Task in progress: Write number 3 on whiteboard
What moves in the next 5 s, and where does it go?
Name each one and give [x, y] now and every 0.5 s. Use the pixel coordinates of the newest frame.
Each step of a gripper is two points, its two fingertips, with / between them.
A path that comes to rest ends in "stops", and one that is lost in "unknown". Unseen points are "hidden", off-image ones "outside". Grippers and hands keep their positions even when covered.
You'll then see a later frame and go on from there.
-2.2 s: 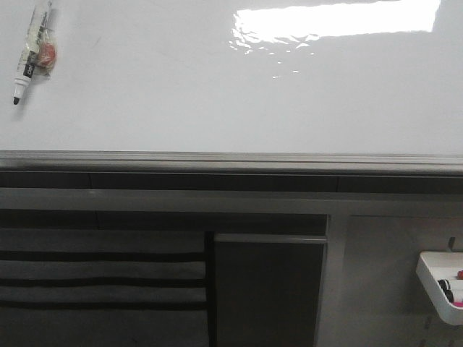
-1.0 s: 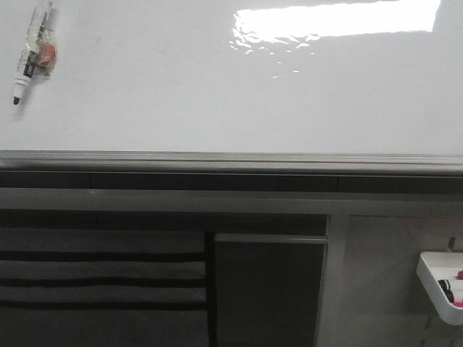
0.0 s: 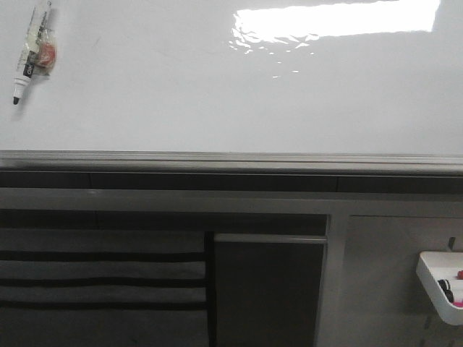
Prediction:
black marker with taped red magnet: [35, 48] [35, 48] [35, 48] [35, 48] [35, 48] [35, 48] [35, 47] [36, 45] [30, 44] [47, 44] [82, 33]
left gripper: outside outside outside outside outside [28, 74]/[6, 40] [33, 80]/[23, 49] [33, 82]/[36, 55] [24, 85]/[29, 54] [23, 98]/[29, 68] [33, 99]/[43, 72]

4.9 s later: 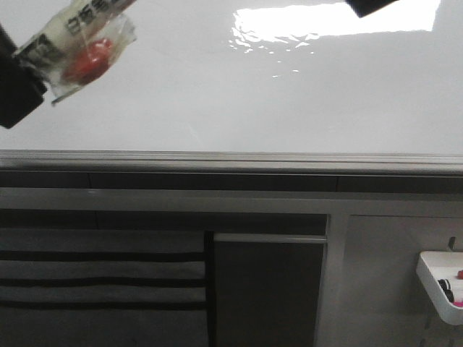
black marker with taped red magnet: [76, 42] [100, 4] [98, 5] [99, 5] [142, 12] [312, 7] [404, 12] [317, 13] [284, 36] [298, 53] [269, 41]
left gripper: [26, 113]/[35, 85] [52, 60]/[67, 32] [51, 61]/[66, 34] [47, 56]/[64, 28] [33, 35]/[58, 3] outside outside outside outside outside outside
right gripper: [356, 10]/[354, 0] outside outside outside outside outside outside outside [289, 22]/[307, 27] [312, 40]/[330, 44] outside

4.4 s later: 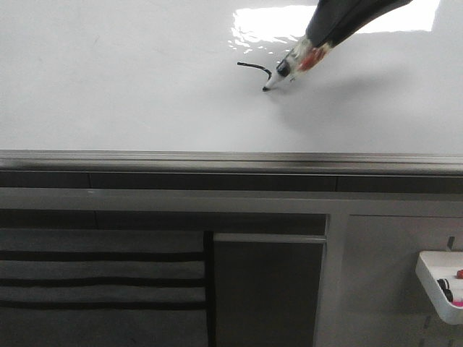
black marker with taped red magnet: [304, 55] [275, 43] [246, 32] [218, 20] [226, 20] [227, 20] [223, 18] [195, 19] [108, 30] [36, 41] [20, 52]
left gripper: outside outside outside [59, 60]/[67, 12] [203, 106]/[184, 52] [215, 95]/[199, 61] [211, 92]/[195, 59] [185, 87]/[172, 53] [107, 83]/[100, 41] [42, 81]/[40, 34] [23, 95]/[23, 44]

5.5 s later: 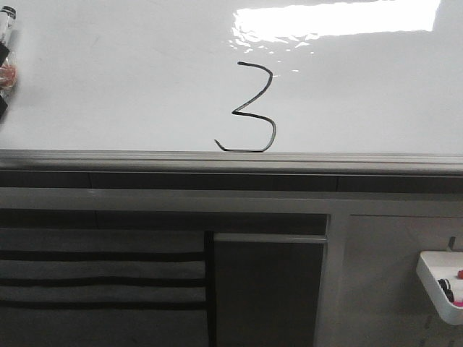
left gripper: [4, 108]/[6, 54] [9, 111]/[6, 53] [0, 112]/[1, 66] outside outside outside outside outside outside outside outside

